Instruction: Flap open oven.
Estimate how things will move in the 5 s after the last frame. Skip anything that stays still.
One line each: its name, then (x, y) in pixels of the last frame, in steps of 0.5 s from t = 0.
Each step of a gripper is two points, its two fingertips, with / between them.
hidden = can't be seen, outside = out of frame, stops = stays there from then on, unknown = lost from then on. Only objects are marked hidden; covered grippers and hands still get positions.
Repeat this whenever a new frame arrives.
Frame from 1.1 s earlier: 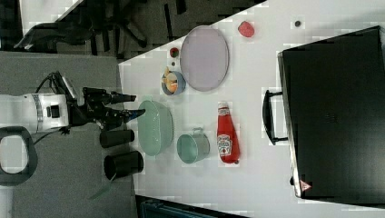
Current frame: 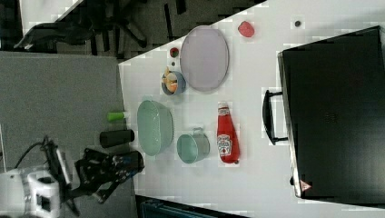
oven door with black handle: (282, 117) (282, 117) (282, 117) (282, 117) (282, 117) (279, 117) (276, 116) (273, 116) stops
robot gripper: (132, 159)/(140, 170) (177, 143)/(182, 150) (211, 133)/(214, 137) (240, 127)/(243, 128) (269, 121)/(272, 119) (273, 119)/(276, 116) (266, 118)/(268, 115) (260, 119)/(262, 117) (254, 121)/(255, 119) (231, 111)/(233, 113) (208, 102)/(212, 106)

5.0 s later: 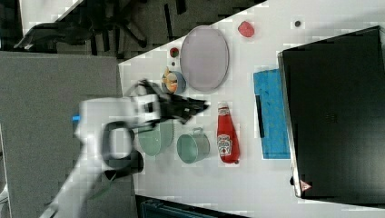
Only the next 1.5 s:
robot gripper: (206, 101)/(210, 106) (182, 109)/(185, 115) (157, 117)/(160, 123) (136, 123)/(138, 131)

